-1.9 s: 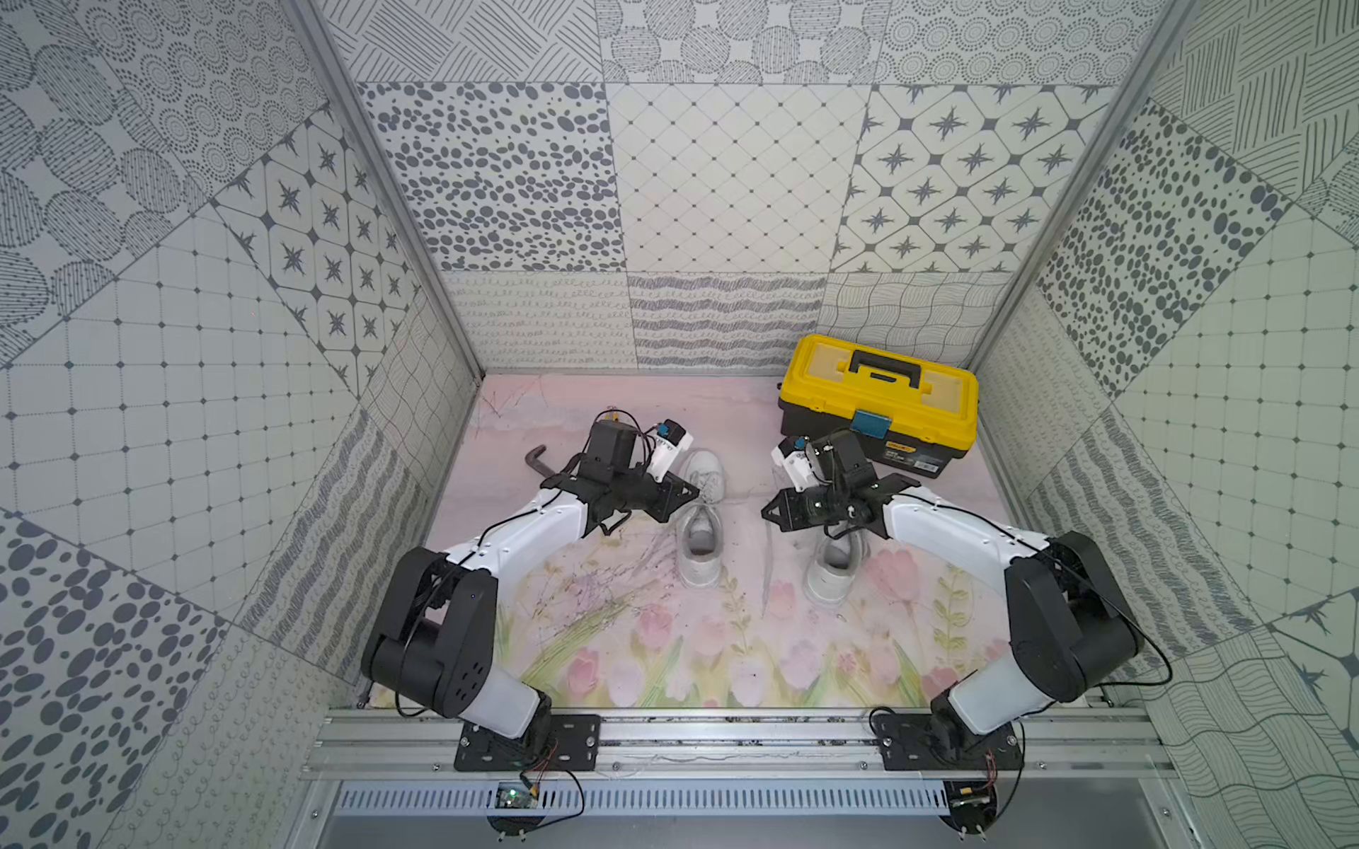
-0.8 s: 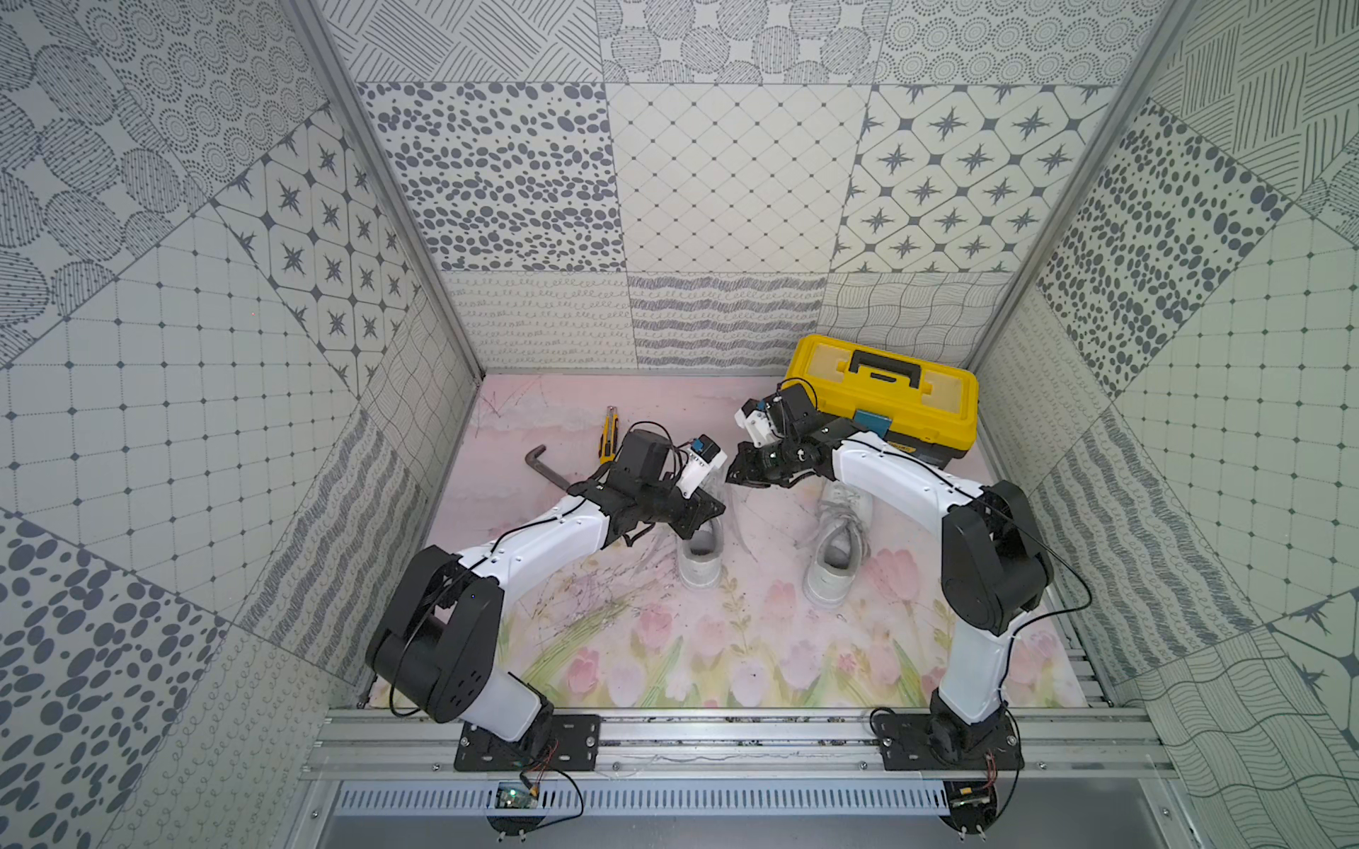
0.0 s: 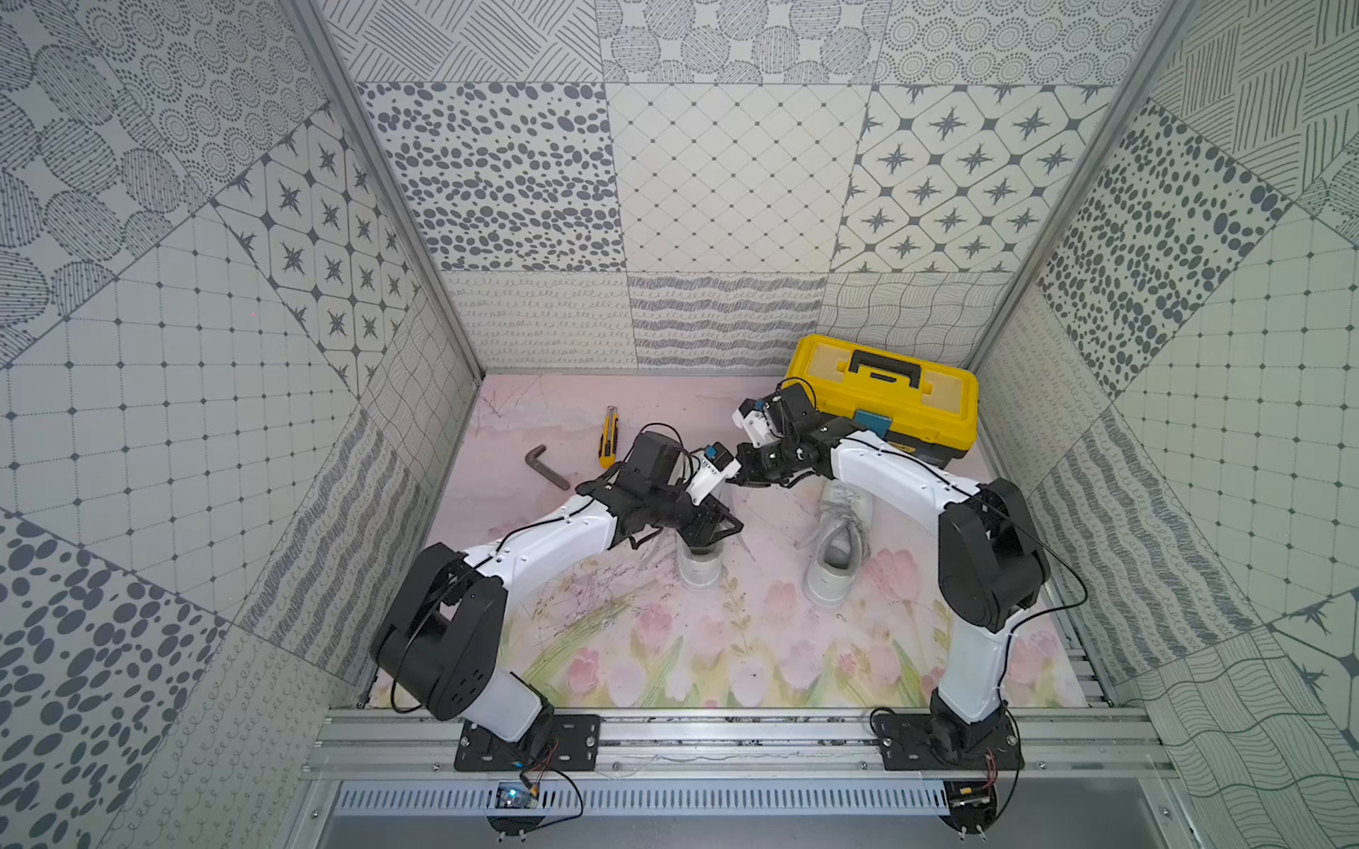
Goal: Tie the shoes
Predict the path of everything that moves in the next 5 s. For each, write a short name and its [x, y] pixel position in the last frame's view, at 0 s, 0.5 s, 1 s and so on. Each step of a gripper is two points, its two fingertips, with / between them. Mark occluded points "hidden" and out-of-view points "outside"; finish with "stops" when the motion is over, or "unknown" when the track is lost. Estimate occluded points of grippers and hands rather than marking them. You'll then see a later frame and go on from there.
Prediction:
robot's left gripper: [728, 513]/[741, 527] [726, 504]/[740, 520] [718, 504]/[733, 520] [697, 527]/[718, 547] [680, 540]/[706, 559] [689, 488]/[712, 499] [712, 462]/[731, 468] [720, 475]/[729, 476] stops

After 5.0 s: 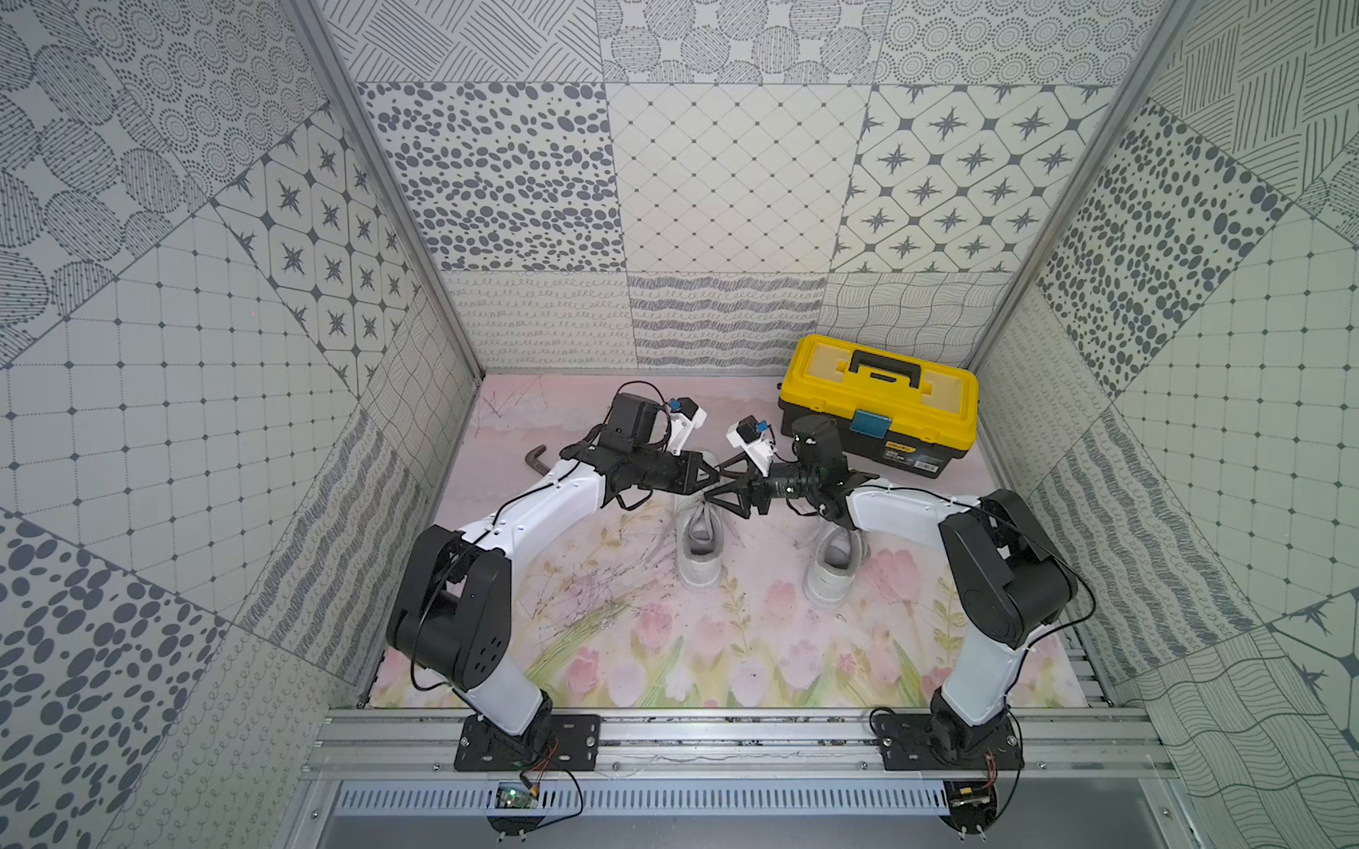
robot's left gripper: [718, 478]/[719, 478] [718, 477]/[718, 477] [706, 473]/[721, 475] [689, 494]/[703, 494] [693, 505]/[704, 504] [698, 504]/[708, 502] stops
robot's right gripper: [705, 497]/[714, 473] [707, 497]/[711, 489] [711, 494]/[711, 494] [713, 505]/[713, 505] [712, 508]/[712, 507] [710, 510]/[712, 507] [710, 510]/[713, 504] [714, 508]/[719, 498] [718, 506]/[719, 503] stops

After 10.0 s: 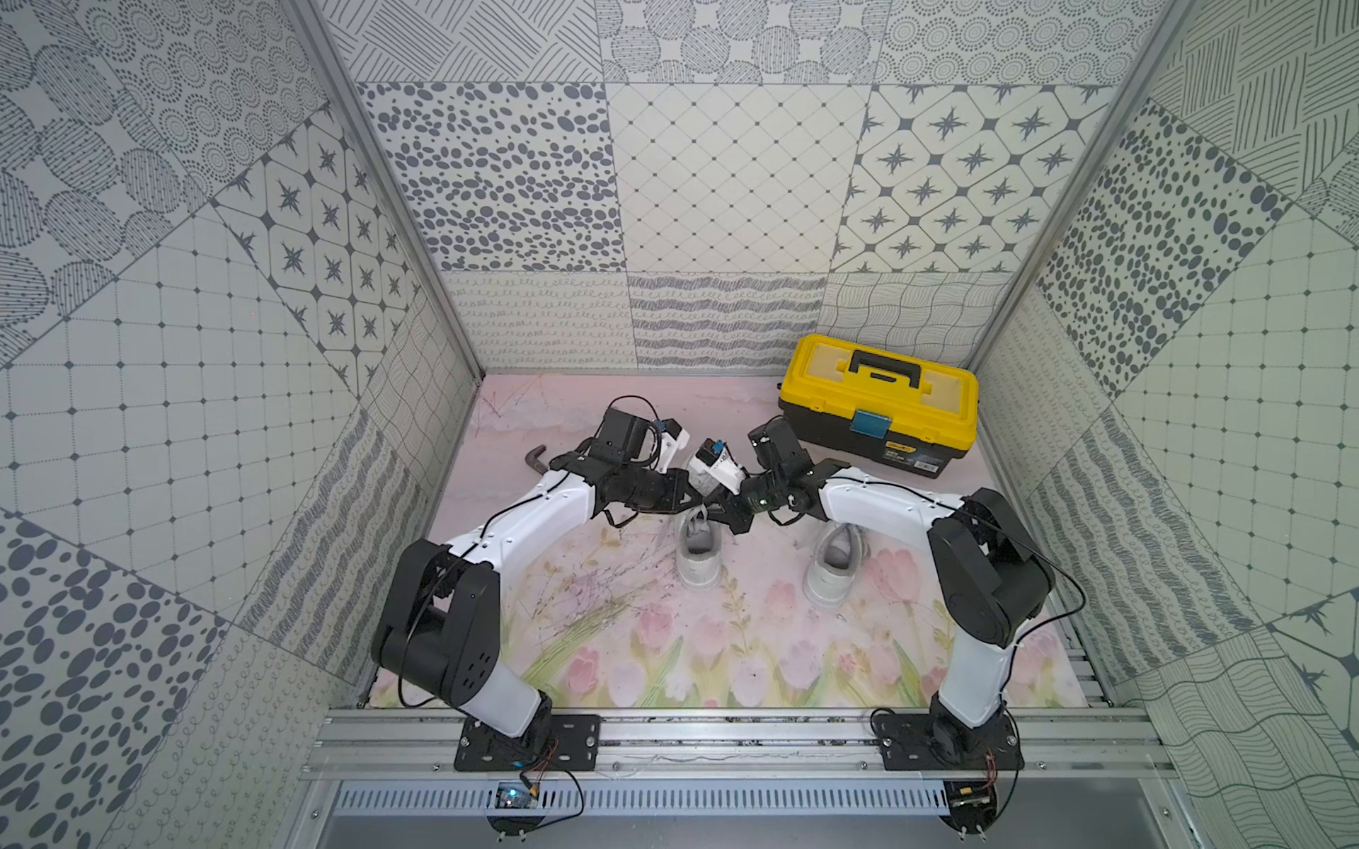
robot's right gripper: [696, 513]/[697, 512] [697, 513]/[698, 512] [713, 496]/[713, 496] [728, 496]/[728, 496] [732, 503]/[734, 500] [733, 497]/[733, 497] [714, 498]/[714, 497] [709, 507]/[709, 506] stops

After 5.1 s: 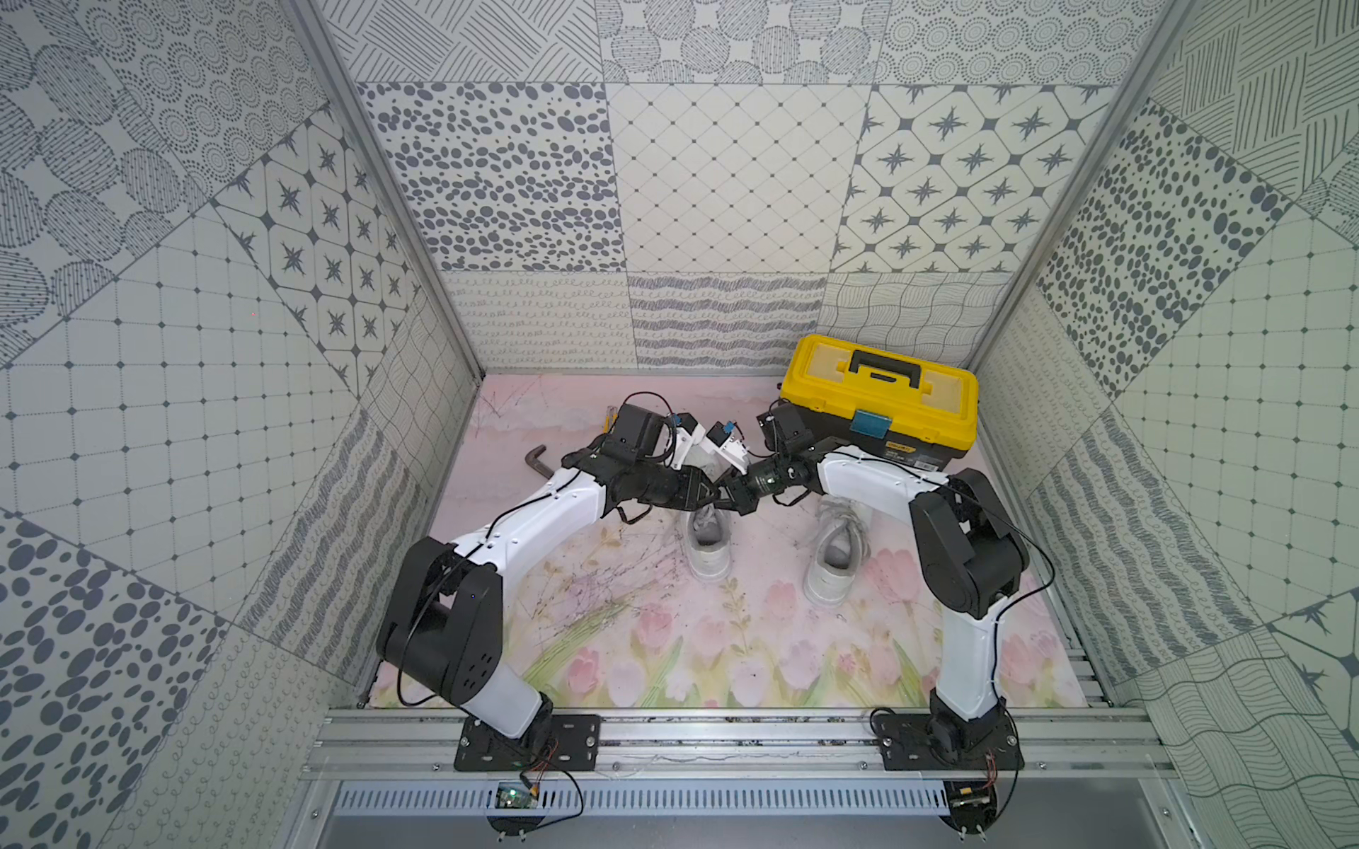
robot's left gripper: [708, 495]/[720, 496] [685, 486]/[705, 488] [679, 485]/[690, 485] [683, 496]/[689, 495] [694, 496]/[699, 495] [703, 496]/[710, 495] [710, 499]/[710, 499] [703, 486]/[704, 486] stops
robot's right gripper: [699, 505]/[699, 504] [700, 505]/[700, 505] [700, 505]/[700, 505] [700, 506]/[700, 505] [700, 506]/[700, 505] [700, 506]/[700, 505] [703, 507]/[703, 507] [724, 496]/[733, 486] [707, 517]/[720, 501] [701, 517]/[711, 506] [700, 523]/[710, 513]

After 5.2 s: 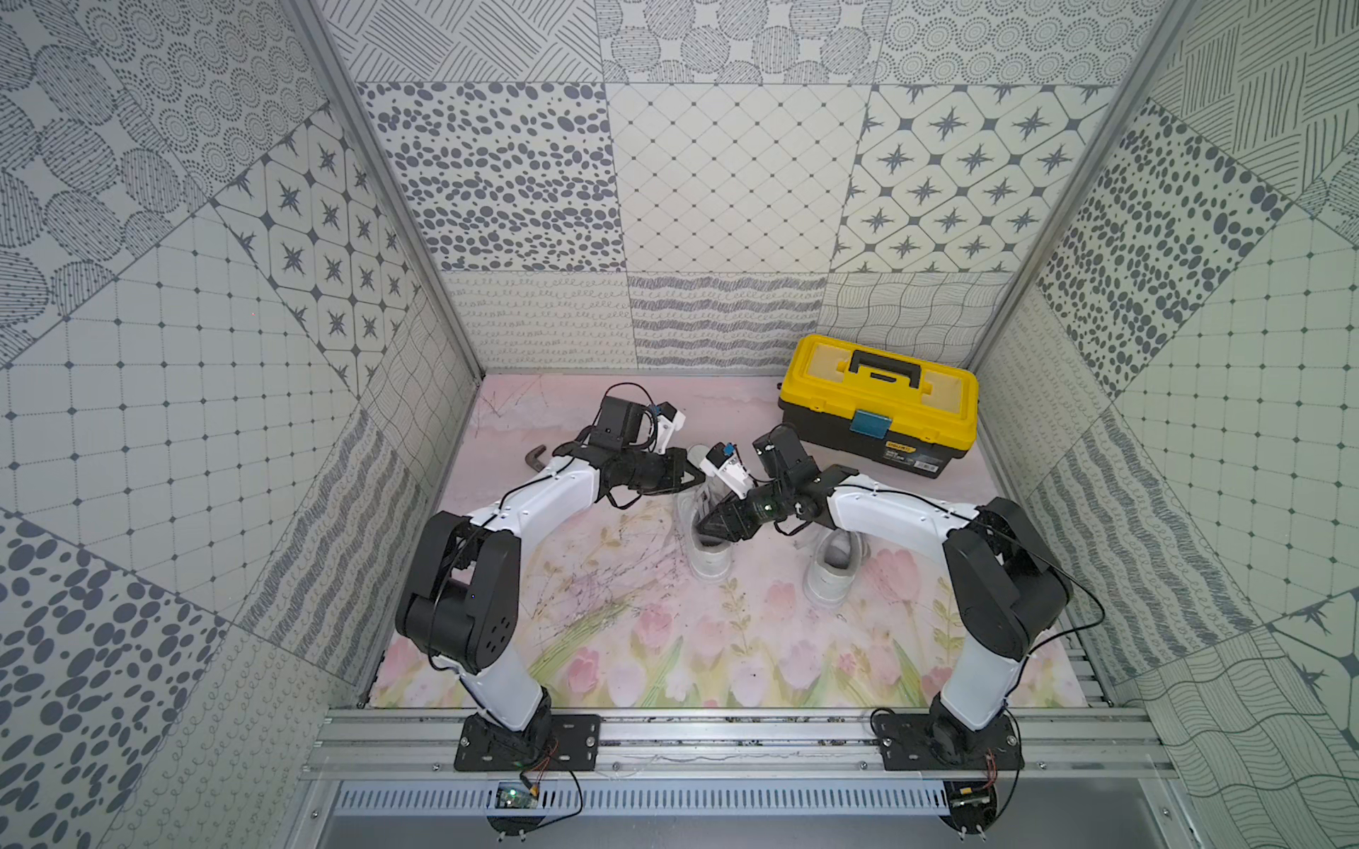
robot's left gripper: [703, 479]/[704, 479] [697, 477]/[698, 477] [683, 489]/[684, 489] [654, 489]/[655, 489] [642, 491]/[642, 491] [638, 492]/[639, 492] [636, 492]/[637, 491] [633, 495]/[637, 493] [596, 484]/[626, 473] [534, 516]/[582, 497] [511, 532]/[561, 508]
robot's right gripper: [698, 529]/[708, 520] [718, 509]/[718, 509] [748, 485]/[748, 485] [767, 485]/[767, 485] [776, 492]/[777, 492] [779, 491]/[780, 491] [778, 491]/[779, 490] [761, 507]/[780, 497] [831, 443]/[878, 431] [903, 509]/[954, 523] [898, 491]/[948, 503]

